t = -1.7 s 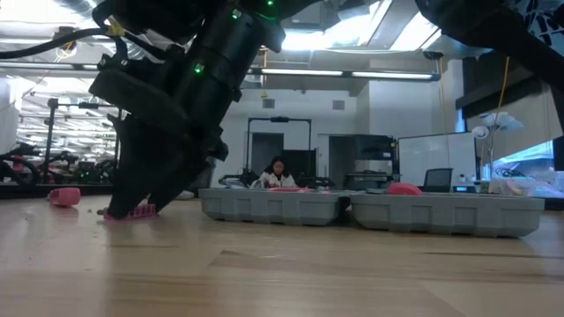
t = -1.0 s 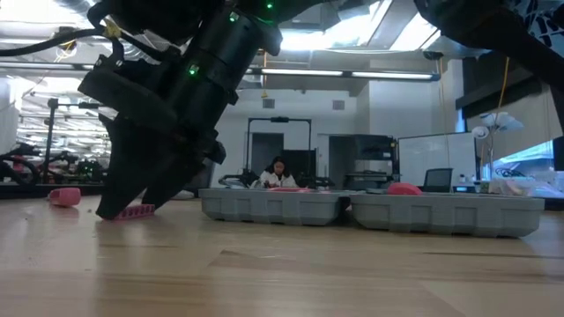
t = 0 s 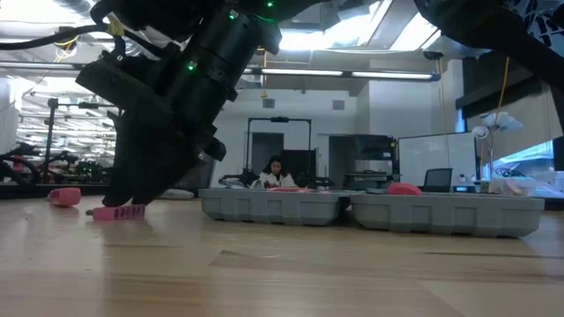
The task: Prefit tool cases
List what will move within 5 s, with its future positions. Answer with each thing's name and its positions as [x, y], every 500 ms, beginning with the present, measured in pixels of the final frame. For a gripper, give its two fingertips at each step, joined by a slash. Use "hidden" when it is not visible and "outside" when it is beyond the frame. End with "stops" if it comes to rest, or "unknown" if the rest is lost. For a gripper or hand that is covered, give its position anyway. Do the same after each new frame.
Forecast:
robot's right gripper: [121, 215]/[142, 214] [117, 207]/[151, 205] [119, 184]/[154, 187] [97, 171]/[132, 178] [99, 204]/[132, 204] [105, 211]/[131, 206] [105, 218]/[130, 212] [111, 223]/[131, 217] [110, 222]/[130, 216] [106, 216]/[127, 210] [106, 212]/[127, 207]

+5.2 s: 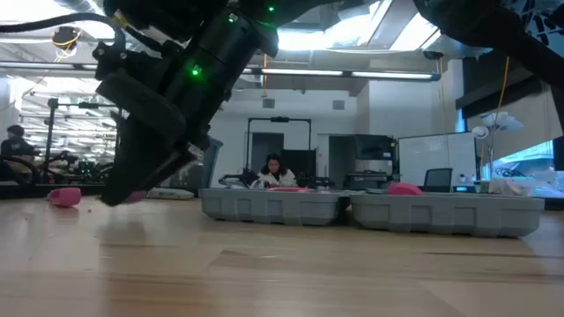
pink bit holder: [126, 196] [171, 180] [220, 159] [277, 144] [312, 137] [350, 113] [409, 137] [445, 191] [442, 195] hidden hidden
robot's right gripper: [114, 197]/[134, 193] [151, 158]/[165, 160] [212, 157]/[217, 164] [279, 138]/[275, 147] [326, 130]/[315, 143] [346, 109]/[335, 126] [424, 111]/[408, 127] [459, 199]/[445, 193] [454, 205]/[440, 202] [467, 207]/[447, 203] [444, 204]/[425, 197]

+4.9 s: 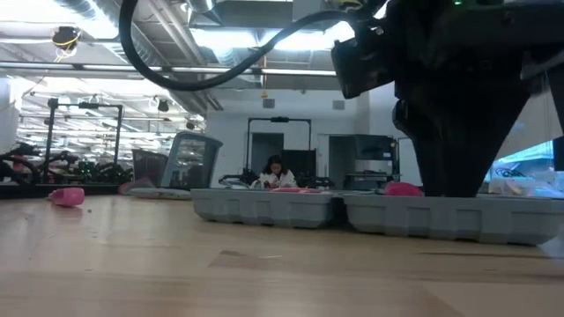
pink bit holder: hidden [462, 195] [462, 195] [462, 195] [462, 195] [462, 195] [462, 195] hidden [457, 195] [441, 193] [438, 191]
robot's left gripper: outside outside [18, 111]/[18, 111] [241, 138]/[241, 138] [261, 191]/[261, 191] [252, 204]/[252, 204] [251, 204]/[251, 204] [251, 205]/[251, 205] [253, 204]/[253, 204] [255, 204]/[255, 204] [260, 202]/[260, 202]
robot's right gripper: [457, 207]/[436, 201] [442, 144]/[419, 146] [518, 86]/[518, 87] [462, 98]/[462, 98] [442, 129]/[442, 129] [460, 154]/[460, 154] [473, 166]/[473, 166] [449, 222]/[449, 222] [442, 116]/[442, 116] [520, 276]/[520, 276] [459, 119]/[460, 119]

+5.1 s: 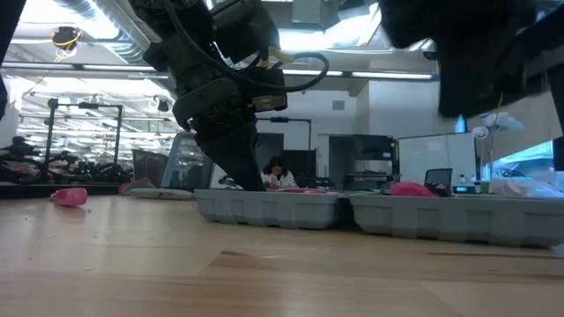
gray plastic tool case: [383, 215] [383, 215] [384, 215] [385, 216] [385, 216] [387, 215] [394, 213] [396, 212] [391, 210] [380, 207] [378, 206]
pink stubby screwdriver: [412, 191] [412, 191] [413, 193] [414, 194] [415, 195] [418, 195] [428, 195] [429, 195] [427, 195] [422, 193] [420, 193]
robot's right gripper: [445, 122]/[445, 122] [448, 179]/[448, 179] [434, 208]/[434, 208] [429, 178]/[429, 178] [433, 139]/[433, 139] [475, 234]/[475, 234] [463, 163]/[463, 163] [470, 232]/[470, 232] [443, 155]/[443, 155] [430, 174]/[430, 174] [456, 223]/[456, 223]

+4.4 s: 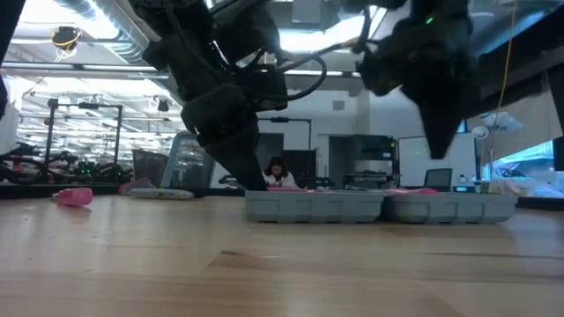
gray plastic tool case: [381, 207] [379, 206] [377, 206] [374, 205] [370, 204] [369, 204] [369, 204] [373, 205] [375, 205] [379, 206] [387, 206]
pink stubby screwdriver: [423, 193] [420, 193] [417, 193] [415, 193] [412, 192] [412, 193] [412, 194] [415, 194] [418, 194] [418, 194] hidden
robot's right gripper: [437, 161]/[437, 161] [454, 232]/[454, 232] [418, 167]/[418, 167] [444, 236]/[444, 236] [430, 160]/[430, 160] [437, 231]/[437, 231] [409, 160]/[409, 160] [390, 210]/[390, 210] [385, 167]/[385, 167] [445, 223]/[445, 223] [405, 170]/[405, 170]

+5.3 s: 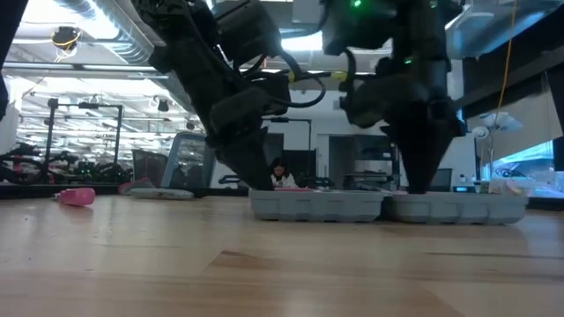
gray plastic tool case: [388, 207] [390, 207] [393, 208] [389, 208] [382, 208] [382, 208] [375, 207] [375, 207] [369, 207] [363, 207] [363, 207]
pink stubby screwdriver: hidden hidden hidden hidden hidden hidden hidden hidden hidden [458, 182] [437, 189]
robot's left gripper: [269, 197]/[269, 197] [269, 197]/[269, 197] [269, 197]/[269, 197] [262, 200]/[262, 200] [251, 204]/[251, 204] [252, 205]/[252, 205] [252, 205]/[252, 205] [252, 205]/[252, 205] [253, 205]/[253, 205] [243, 201]/[243, 201] [246, 200]/[246, 200]
robot's right gripper: [428, 206]/[428, 206] [447, 193]/[447, 193] [507, 201]/[507, 201] [464, 170]/[464, 170] [462, 132]/[462, 132] [447, 182]/[452, 196] [431, 211]/[440, 216] [437, 219]/[439, 219] [448, 182]/[448, 182] [451, 185]/[451, 185] [438, 196]/[438, 196]

